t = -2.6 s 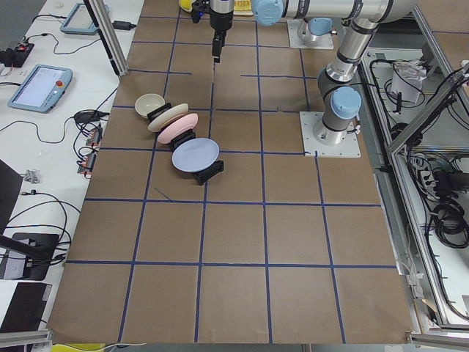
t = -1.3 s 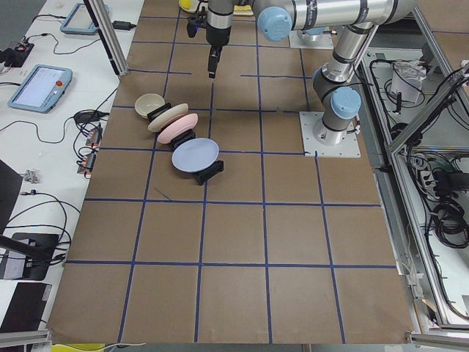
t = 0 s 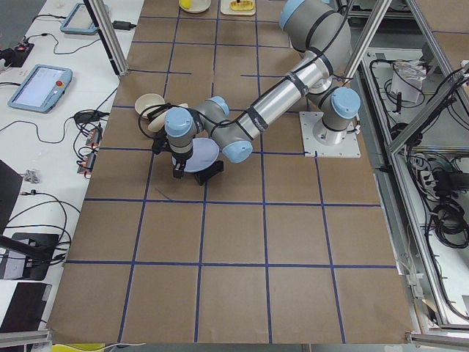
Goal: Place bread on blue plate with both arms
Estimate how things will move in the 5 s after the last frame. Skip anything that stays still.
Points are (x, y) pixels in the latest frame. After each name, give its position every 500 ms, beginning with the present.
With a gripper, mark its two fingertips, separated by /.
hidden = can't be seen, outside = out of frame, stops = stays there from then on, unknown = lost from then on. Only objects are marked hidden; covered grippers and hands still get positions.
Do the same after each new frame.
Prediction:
blue plate: (196, 155) (196, 155) (196, 155) (198, 146) (201, 134) (210, 112) (225, 82) (228, 66) (231, 50) (229, 45) (227, 54)
left gripper: (177, 177)/(180, 171) (174, 177)/(177, 171) (171, 176)/(174, 171) (173, 166)/(176, 161) (178, 151)/(181, 147) (192, 128)/(194, 124) (213, 97)/(215, 94) (221, 81)/(222, 78) (228, 64)/(229, 61) (228, 59)/(230, 56) (223, 59)/(224, 56)

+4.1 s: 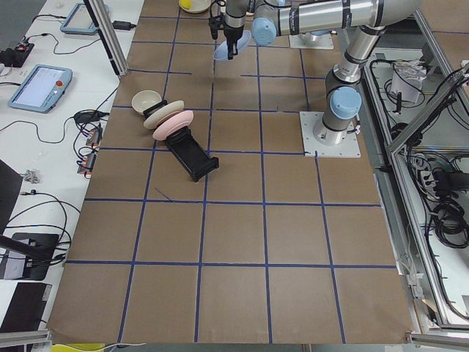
blue plate: (232, 45) (227, 45) (227, 59) (228, 75) stops
left gripper: (230, 59)/(232, 56) (228, 59)/(229, 56) (220, 59)/(222, 56) (212, 60)/(214, 56) (209, 65)/(212, 61) (207, 71)/(210, 66) (208, 74)/(210, 69) (211, 74)/(212, 68) (213, 73)/(215, 68) (211, 74)/(212, 69) (208, 75)/(210, 70)

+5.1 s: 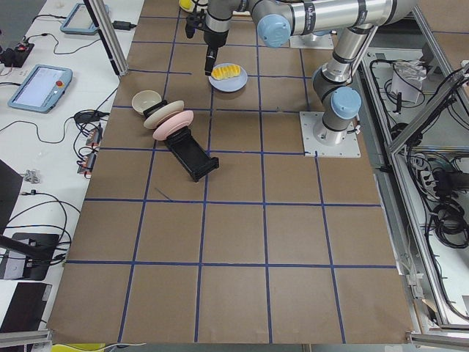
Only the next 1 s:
left gripper: (207, 76)/(210, 70) (212, 69)/(213, 65) (216, 63)/(217, 59)

